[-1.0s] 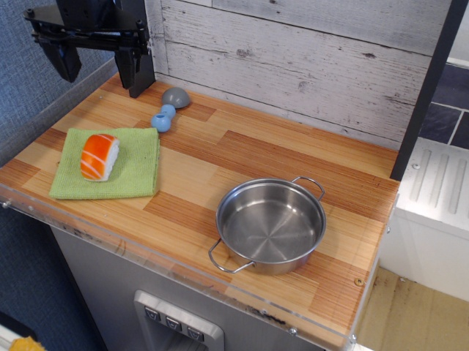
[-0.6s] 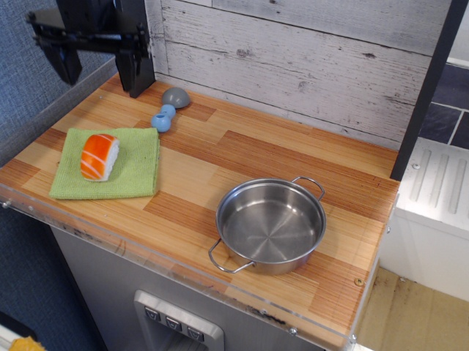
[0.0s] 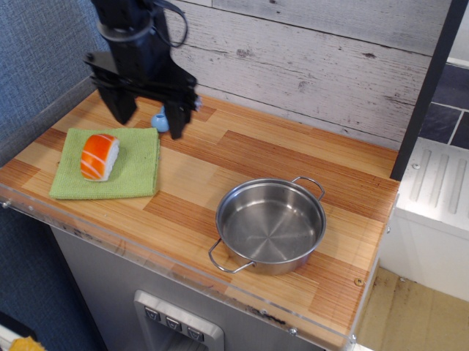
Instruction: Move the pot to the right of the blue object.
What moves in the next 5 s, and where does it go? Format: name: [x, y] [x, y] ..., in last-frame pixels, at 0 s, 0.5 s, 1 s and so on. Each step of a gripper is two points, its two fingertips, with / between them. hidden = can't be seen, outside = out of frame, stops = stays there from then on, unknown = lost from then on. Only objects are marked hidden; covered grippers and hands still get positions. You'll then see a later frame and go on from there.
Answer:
small steel pot: [270, 226] [271, 226] [272, 228] [274, 229] [276, 230] [269, 212] [260, 150] [239, 96] [229, 105] [231, 125] [229, 130]
black robot gripper: [123, 124]/[177, 139] [160, 157]/[208, 180] [181, 177]/[217, 195] [201, 197]/[225, 210] [222, 217]/[234, 224] [214, 193]/[225, 201] [204, 139]/[215, 145] [186, 92]/[196, 96] [182, 100]/[192, 105] [185, 120]/[195, 124] [181, 128]/[195, 131]

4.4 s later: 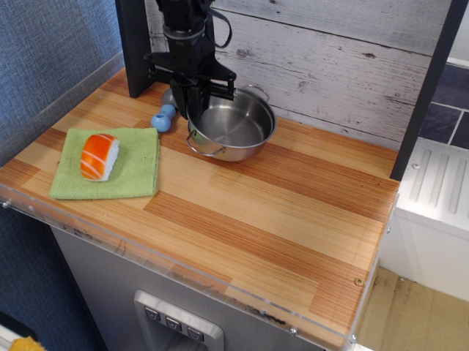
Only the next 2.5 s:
small steel pot: [231, 124] [230, 129] [228, 133] stops
black robot gripper: [185, 118]/[195, 122] [182, 126]/[195, 130] [178, 134]/[195, 137] [169, 132]/[204, 140] [166, 118]/[211, 128] [158, 81]/[207, 91]

